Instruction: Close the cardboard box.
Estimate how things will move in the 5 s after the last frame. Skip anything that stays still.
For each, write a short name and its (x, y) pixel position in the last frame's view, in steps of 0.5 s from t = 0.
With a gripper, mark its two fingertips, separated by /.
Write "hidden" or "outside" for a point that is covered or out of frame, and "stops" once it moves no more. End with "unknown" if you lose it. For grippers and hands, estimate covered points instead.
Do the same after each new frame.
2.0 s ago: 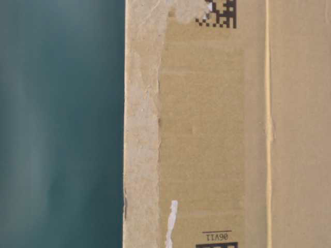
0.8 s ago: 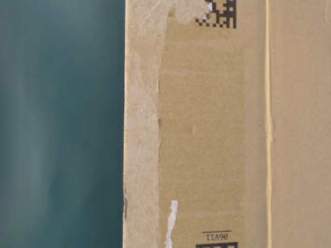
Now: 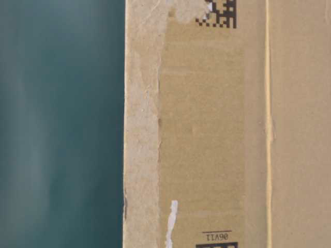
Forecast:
cardboard box: (233, 124) (233, 124) (233, 124) (233, 124) (233, 124) (233, 124) (233, 124) (233, 124) (233, 124) (238, 124) (246, 125)
left gripper: outside outside outside outside (184, 127)/(184, 129) (191, 116)/(191, 118) (206, 105)/(207, 107) (213, 102)/(215, 104) stops

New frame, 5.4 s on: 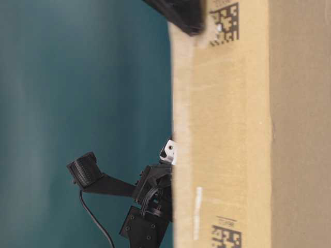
cardboard box: (252, 125) (256, 126) (256, 127) (253, 127) (253, 127) (252, 127) (247, 127) (249, 127) (259, 126) (270, 126) (270, 126)
left gripper: (213, 102)/(217, 105) (213, 102)/(217, 105) (185, 105)/(189, 108) (150, 118)/(154, 121) (167, 140)/(169, 143) (170, 144)/(171, 146) (154, 138)/(155, 140) (161, 145)/(163, 148) (190, 160)/(192, 163) (214, 166)/(218, 171) (214, 166)/(218, 171)
right gripper: (191, 35)/(199, 32) (217, 43)/(224, 40) (232, 48)/(239, 45) (232, 49)/(239, 45) (232, 50)/(239, 47) (231, 51)/(239, 47) (231, 51)/(239, 48) (230, 52)/(238, 49) (230, 53)/(238, 49) (226, 55)/(234, 52) (220, 59)/(227, 56)

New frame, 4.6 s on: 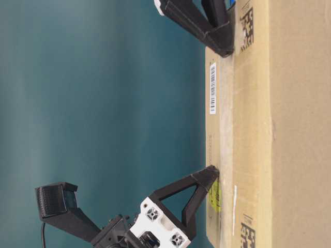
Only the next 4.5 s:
left gripper: (214, 166)/(218, 171) (214, 166)/(218, 171) (198, 179)/(205, 184) (194, 205)/(203, 209) (214, 225)/(222, 228) (220, 229)/(228, 233) stops
right gripper: (224, 57)/(232, 53) (219, 60)/(226, 56) stops

